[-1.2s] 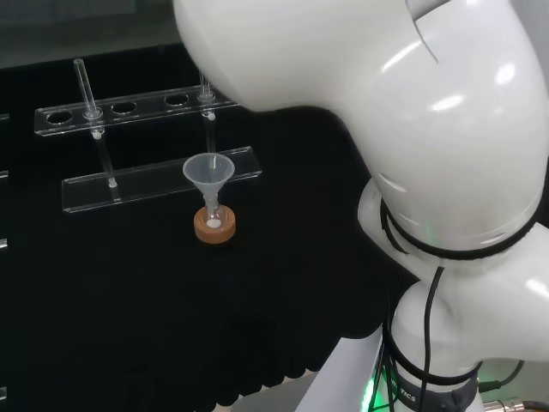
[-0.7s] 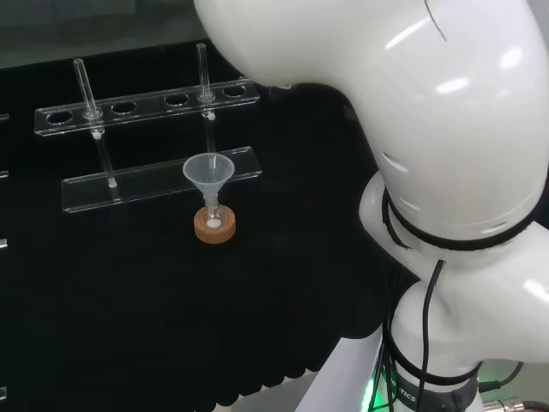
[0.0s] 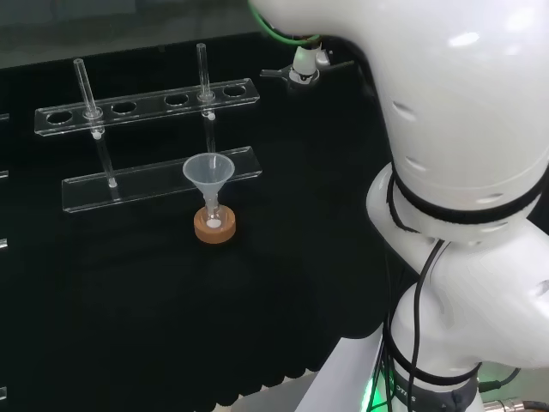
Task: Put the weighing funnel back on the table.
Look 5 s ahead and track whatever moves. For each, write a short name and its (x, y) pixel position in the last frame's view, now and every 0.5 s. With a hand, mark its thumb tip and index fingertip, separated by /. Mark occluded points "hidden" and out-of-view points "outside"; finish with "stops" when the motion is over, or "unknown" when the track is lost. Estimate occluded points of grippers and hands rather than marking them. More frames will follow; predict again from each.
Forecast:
clear glass weighing funnel: (305, 75) (312, 79) (329, 82) hidden hidden hidden hidden hidden hidden hidden hidden
five-fingered robot hand: (302, 76)/(323, 62) (307, 80)/(328, 66) (322, 84)/(341, 70) (329, 91)/(347, 77) (330, 100)/(347, 86) (330, 109)/(347, 95) (330, 119)/(347, 105) (330, 127)/(347, 113) (330, 134)/(347, 120) (330, 139)/(347, 125) (330, 141)/(347, 127)

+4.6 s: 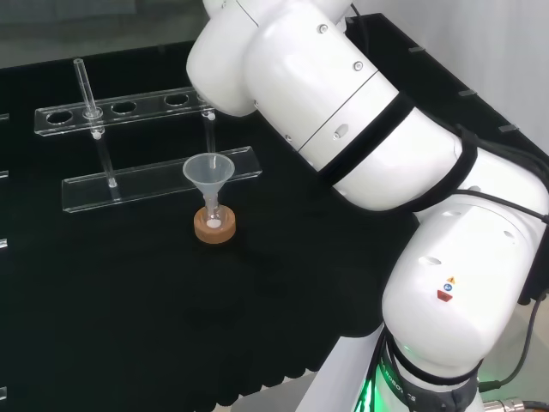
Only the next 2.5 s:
five-fingered robot hand: (330, 140)/(347, 126) (330, 141)/(347, 127) (330, 142)/(347, 129) (330, 144)/(347, 130) (332, 142)/(348, 128) (336, 130)/(353, 118)

